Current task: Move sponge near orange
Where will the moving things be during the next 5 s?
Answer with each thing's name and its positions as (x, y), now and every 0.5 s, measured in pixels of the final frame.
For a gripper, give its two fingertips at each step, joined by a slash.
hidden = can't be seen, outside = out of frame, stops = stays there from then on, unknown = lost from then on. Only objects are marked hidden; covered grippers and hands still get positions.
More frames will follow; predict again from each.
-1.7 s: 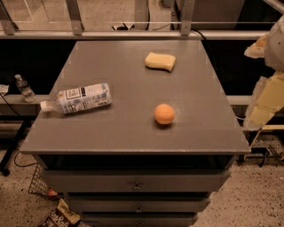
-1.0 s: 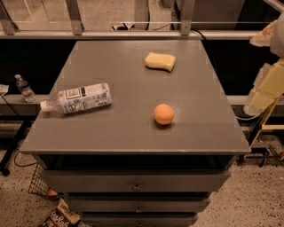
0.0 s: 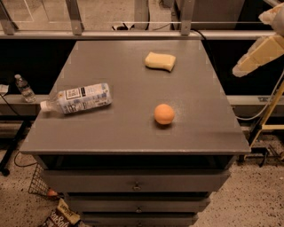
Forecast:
yellow sponge: (160, 62) (160, 62) (160, 62) (160, 62) (160, 62) (160, 62) (160, 62) (160, 62) (158, 62) (155, 63) (152, 63)
robot gripper with yellow fingers: (236, 73)/(260, 17) (219, 68)/(243, 18) (202, 63)/(227, 18) (181, 68)/(205, 28) (161, 73)/(183, 38) (163, 73)/(185, 41) (162, 73)/(184, 42) (159, 73)/(181, 42) (157, 71)/(175, 46) (156, 69)/(168, 52) (154, 67)/(160, 58)

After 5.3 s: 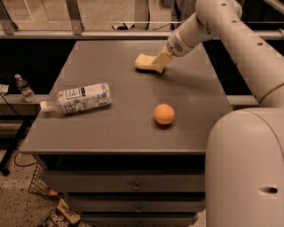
yellow sponge: (150, 63) (163, 64) (176, 64) (190, 77) (190, 86) (187, 92) (182, 94) (179, 97) (177, 99) stops
robot gripper with yellow fingers: (154, 65)/(158, 58) (168, 65)/(172, 57) (182, 65)/(185, 57) (195, 79)/(199, 70) (195, 88)/(199, 78) (192, 94)/(195, 84) (187, 97)/(190, 86) (183, 100)/(186, 89) (182, 102)/(185, 91) (181, 104)/(184, 90) (180, 108)/(185, 86)

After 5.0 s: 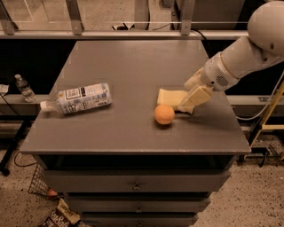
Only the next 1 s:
robot gripper with yellow fingers: (180, 108)/(185, 86) (186, 117)/(195, 75) (197, 120)/(211, 73)

